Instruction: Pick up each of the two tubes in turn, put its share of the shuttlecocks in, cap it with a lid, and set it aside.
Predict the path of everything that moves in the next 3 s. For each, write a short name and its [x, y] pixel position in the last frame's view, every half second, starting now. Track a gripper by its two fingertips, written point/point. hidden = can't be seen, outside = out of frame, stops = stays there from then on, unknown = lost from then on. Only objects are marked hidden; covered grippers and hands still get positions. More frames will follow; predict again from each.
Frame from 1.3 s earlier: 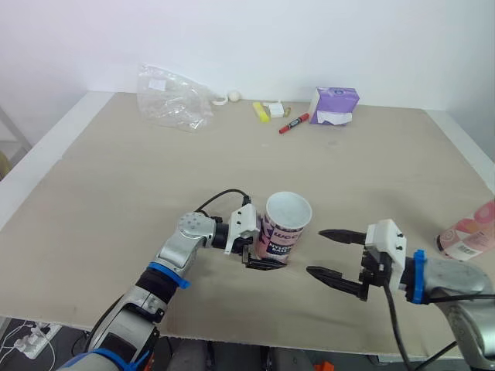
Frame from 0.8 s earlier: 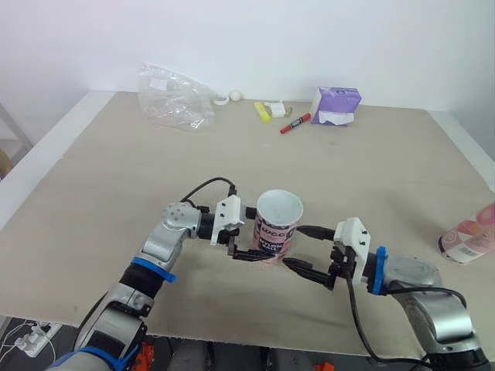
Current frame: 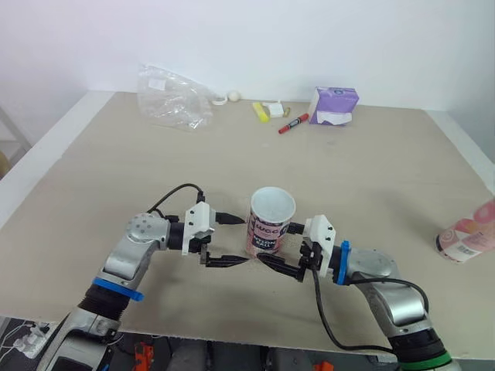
pink shuttlecock tube with black label: [270, 223] [267, 222] [264, 221] [321, 210] [382, 202] [420, 203] [422, 207]
right gripper: [257, 255]/[270, 224] [249, 249]/[264, 221] [242, 243]/[257, 218] [290, 225]/[313, 206] [346, 211]/[375, 198] [383, 210]/[416, 200] [379, 220]/[415, 208]

